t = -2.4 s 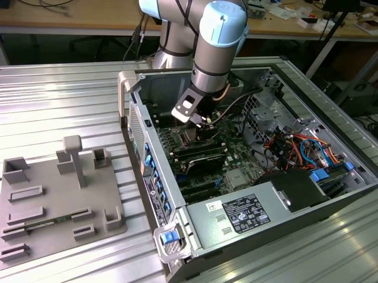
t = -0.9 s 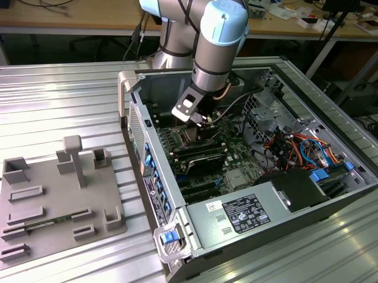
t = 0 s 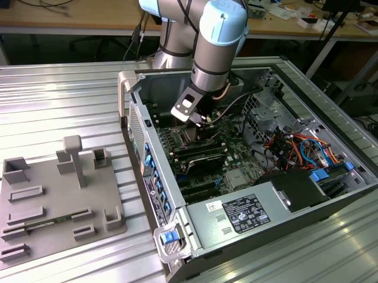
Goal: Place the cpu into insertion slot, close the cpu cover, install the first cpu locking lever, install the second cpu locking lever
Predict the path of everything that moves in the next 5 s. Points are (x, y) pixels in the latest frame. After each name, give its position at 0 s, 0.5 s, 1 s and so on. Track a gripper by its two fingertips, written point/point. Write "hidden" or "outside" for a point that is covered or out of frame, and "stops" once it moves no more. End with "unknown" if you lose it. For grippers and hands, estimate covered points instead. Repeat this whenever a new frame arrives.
gripper: (199, 139)/(192, 124) (199, 138)/(192, 124) (199, 138)/(192, 124) (199, 138)/(192, 124) (199, 138)/(192, 124) (199, 138)/(192, 124) (199, 138)/(192, 124) (200, 138)/(193, 124) (202, 135)/(194, 122) (200, 129)/(197, 124) (198, 126)/(198, 126)

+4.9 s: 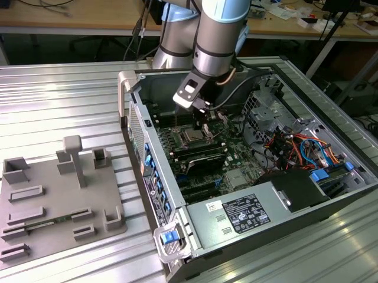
gripper: (198, 126)/(198, 126) (197, 125)/(197, 124) (197, 124)/(197, 124) (197, 124)/(197, 124) (197, 124)/(197, 124) (202, 124)/(201, 124) (204, 123)/(204, 123) (206, 119)/(206, 118) (213, 117)/(213, 117) (217, 116)/(217, 116) (221, 114)/(221, 113)

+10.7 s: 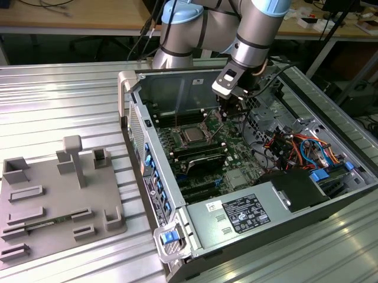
metal CPU socket cover: (213, 124) (211, 124) (210, 124) (207, 125) (197, 131) (194, 134) stops
gripper: (223, 117)/(223, 117) (220, 118)/(220, 118) (217, 118)/(217, 118) (215, 119)/(215, 119) (211, 120)/(211, 119) (207, 120)/(207, 120) (202, 122)/(202, 122) (194, 125)/(194, 124) (189, 127)/(188, 127) (187, 131)/(187, 131) (187, 131)/(186, 131)

